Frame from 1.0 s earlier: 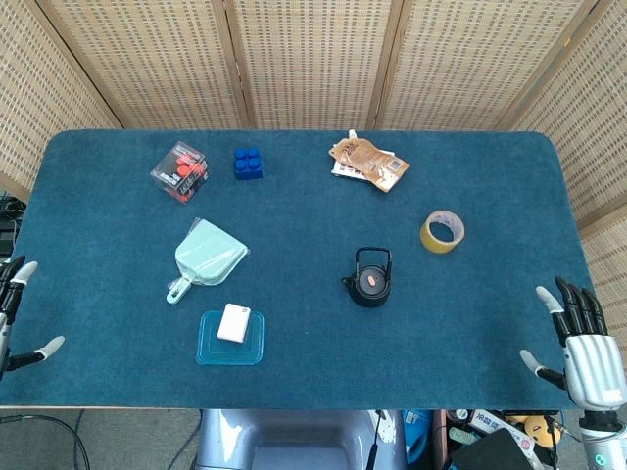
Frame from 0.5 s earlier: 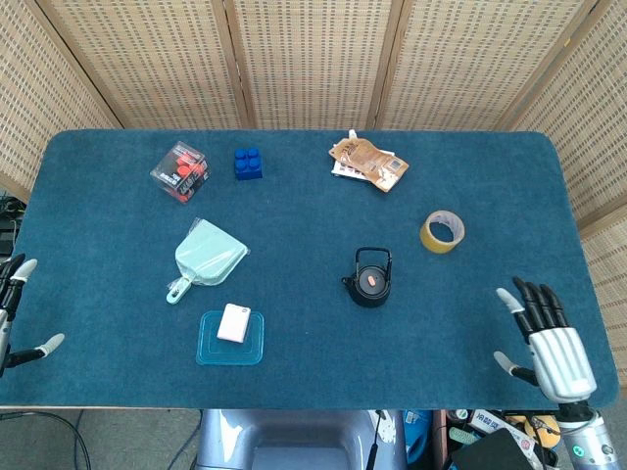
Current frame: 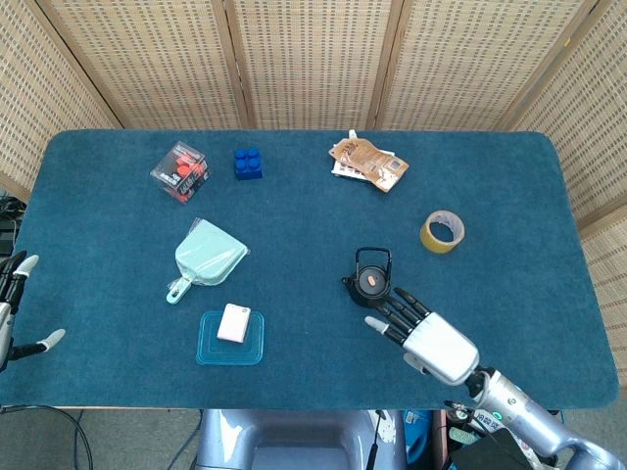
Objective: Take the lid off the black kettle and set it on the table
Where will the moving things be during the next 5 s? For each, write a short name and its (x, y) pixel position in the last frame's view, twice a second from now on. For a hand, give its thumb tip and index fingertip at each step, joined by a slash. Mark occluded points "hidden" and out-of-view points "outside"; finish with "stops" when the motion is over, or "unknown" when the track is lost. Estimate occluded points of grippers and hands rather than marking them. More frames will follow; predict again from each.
black kettle lid with orange knob: (372, 281) (372, 281) (372, 281) (377, 272) stops
right robot hand: (405, 356)/(366, 319) (369, 350)/(337, 324) (365, 339)/(339, 318) (392, 316)/(371, 297) (402, 306)/(383, 284) (401, 288)/(393, 261) (381, 279)/(380, 255) (370, 277)/(370, 259) (375, 277)/(375, 260) (378, 275)/(378, 262) (380, 273)/(381, 264)

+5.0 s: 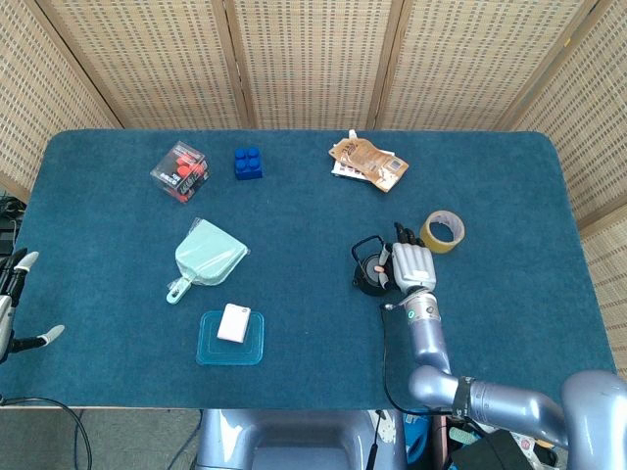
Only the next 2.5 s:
black kettle lid with orange knob: (378, 269) (378, 269) (375, 262) (408, 266) (433, 287) (433, 290)
right robot hand: (380, 273)/(381, 264) (381, 272)/(382, 265) (379, 266)/(378, 258) (413, 270)/(412, 262) (437, 292)/(436, 274) (439, 300)/(436, 243)

